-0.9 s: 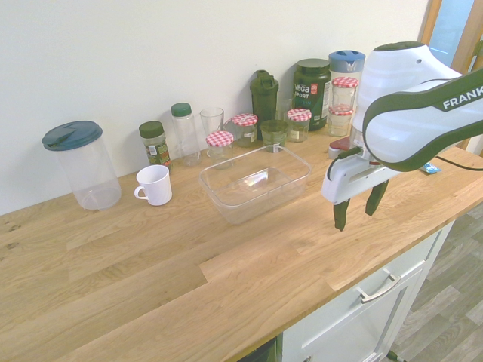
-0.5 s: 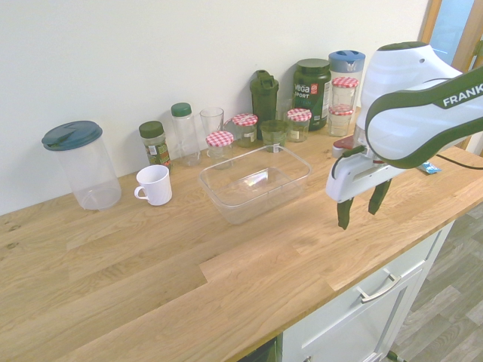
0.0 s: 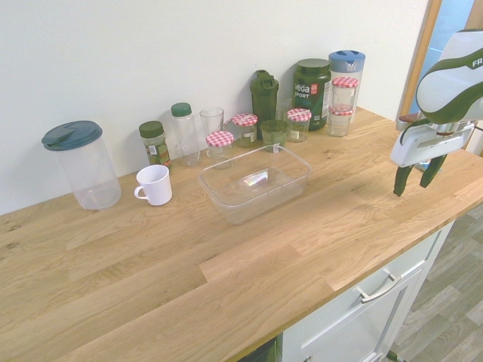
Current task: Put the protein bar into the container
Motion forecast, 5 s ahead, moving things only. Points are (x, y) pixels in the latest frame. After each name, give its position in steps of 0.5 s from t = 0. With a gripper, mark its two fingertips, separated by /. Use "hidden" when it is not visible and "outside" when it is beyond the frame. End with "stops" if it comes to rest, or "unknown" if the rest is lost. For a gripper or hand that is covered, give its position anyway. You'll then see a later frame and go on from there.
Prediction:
blue protein bar: (419, 161) (419, 161) (419, 161) (418, 161) (418, 161) (417, 160) (408, 143) (398, 126) (350, 134) (299, 144) (274, 155)
robot gripper: (397, 195)/(423, 187) (414, 176)/(437, 169) (409, 169)/(430, 160) (410, 167)/(427, 160) (412, 167)/(425, 160) (414, 165)/(423, 159) (405, 147)/(414, 142) (396, 130)/(405, 124) (348, 139)/(357, 131) (298, 149)/(305, 141) (273, 161)/(280, 152)

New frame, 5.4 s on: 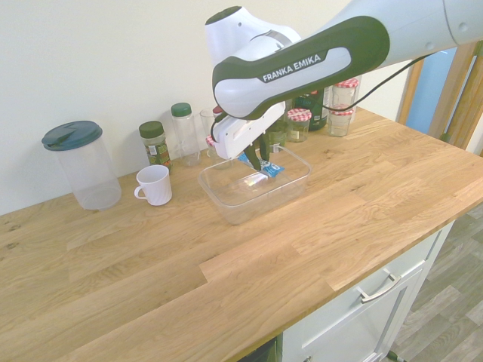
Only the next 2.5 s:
blue protein bar: (260, 164) (259, 171) (258, 178) (260, 182) (263, 184) (265, 186)
robot gripper: (258, 170)/(266, 161) (257, 177)/(265, 168) (257, 184)/(264, 174) (255, 184)/(264, 174) (253, 180)/(265, 168) (250, 177)/(266, 162)

